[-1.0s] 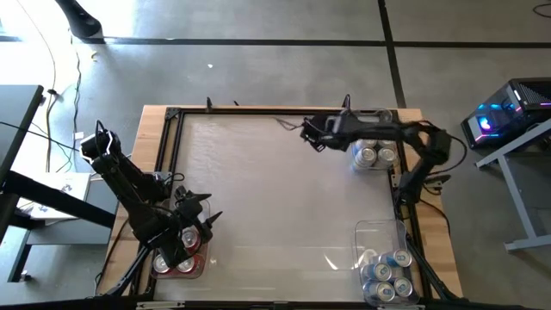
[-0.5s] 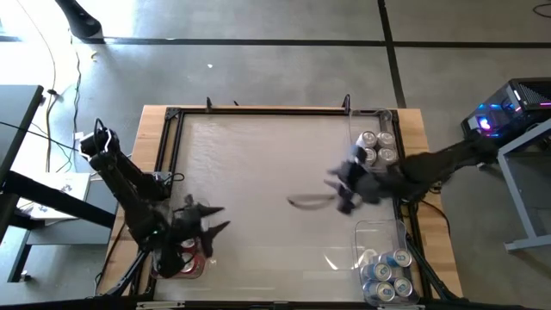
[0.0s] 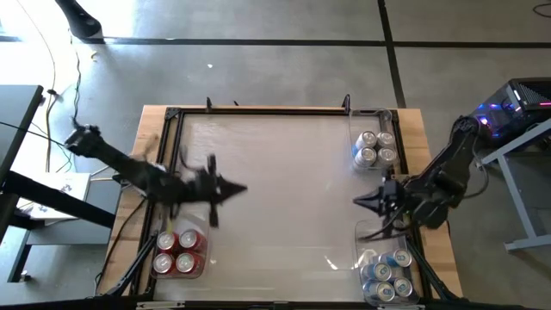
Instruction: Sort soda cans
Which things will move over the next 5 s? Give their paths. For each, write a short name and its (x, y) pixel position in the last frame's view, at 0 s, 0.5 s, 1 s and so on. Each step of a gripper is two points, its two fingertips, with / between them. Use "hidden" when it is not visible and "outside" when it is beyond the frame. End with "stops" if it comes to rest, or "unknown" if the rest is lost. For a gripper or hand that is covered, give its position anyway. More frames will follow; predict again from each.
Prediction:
robot's left gripper: (249, 191)/(249, 191) (211, 153)/(211, 153) (201, 158)/(201, 158) (211, 173)/(211, 173) (215, 182)/(215, 182) (217, 187)/(217, 187) stops
robot's right gripper: (351, 201)/(351, 201) (366, 185)/(366, 185) (355, 185)/(355, 185) (353, 187)/(353, 187) (350, 187)/(350, 187) (344, 184)/(344, 184) (343, 179)/(343, 179) stops

